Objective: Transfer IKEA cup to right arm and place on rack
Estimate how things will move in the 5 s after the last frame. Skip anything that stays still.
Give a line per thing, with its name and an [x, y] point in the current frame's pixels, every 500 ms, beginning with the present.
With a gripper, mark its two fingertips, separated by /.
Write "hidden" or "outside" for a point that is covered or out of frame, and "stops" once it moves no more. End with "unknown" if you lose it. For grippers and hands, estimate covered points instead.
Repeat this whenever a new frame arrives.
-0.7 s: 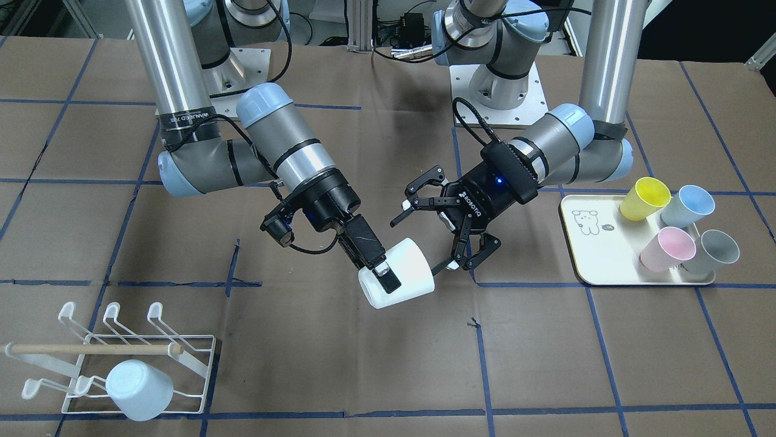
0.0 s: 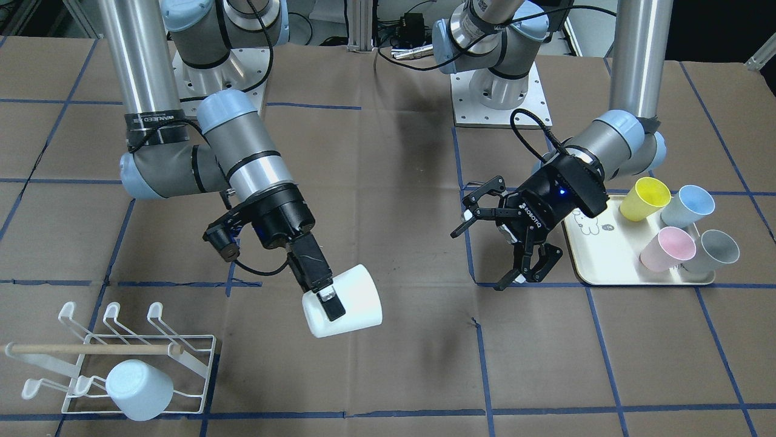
white cup: [342, 301] [231, 330] [111, 354] [26, 367] [7, 371] [2, 377] [6, 383] [10, 389] [15, 391] [21, 390] [29, 390]
robot's left gripper: [495, 288]/[455, 240] [537, 311]/[491, 276] [555, 313]/[501, 303] [549, 253]/[494, 253] [563, 205]/[506, 208] [560, 188]/[503, 191] [561, 191]/[503, 194] [557, 182]/[501, 185] stops
robot's right gripper: [338, 314]/[333, 318] [242, 337]/[217, 351] [123, 360]/[77, 373] [2, 373]/outside outside outside outside [6, 399]/outside [18, 399]/outside [26, 401]/outside [29, 400]/outside

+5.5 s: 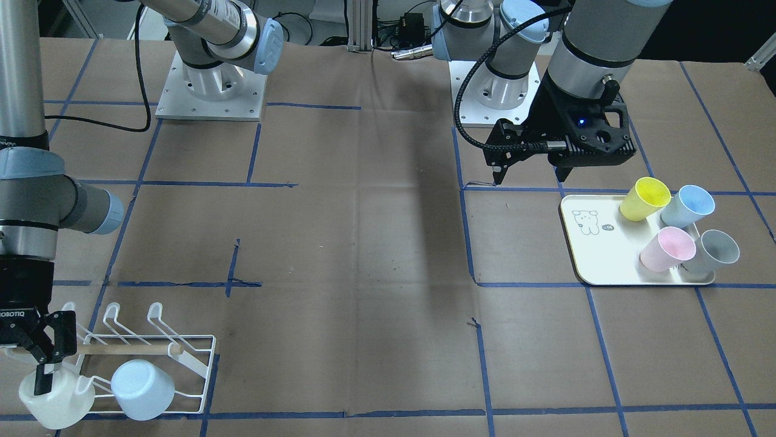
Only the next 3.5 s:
robot's right gripper: [37, 394]/outside [13, 388]/outside [23, 346]/outside [114, 287]/[47, 289] [200, 200]/[145, 204] [223, 143]/[166, 146] [231, 120]/[174, 119] [234, 119]/[177, 118]

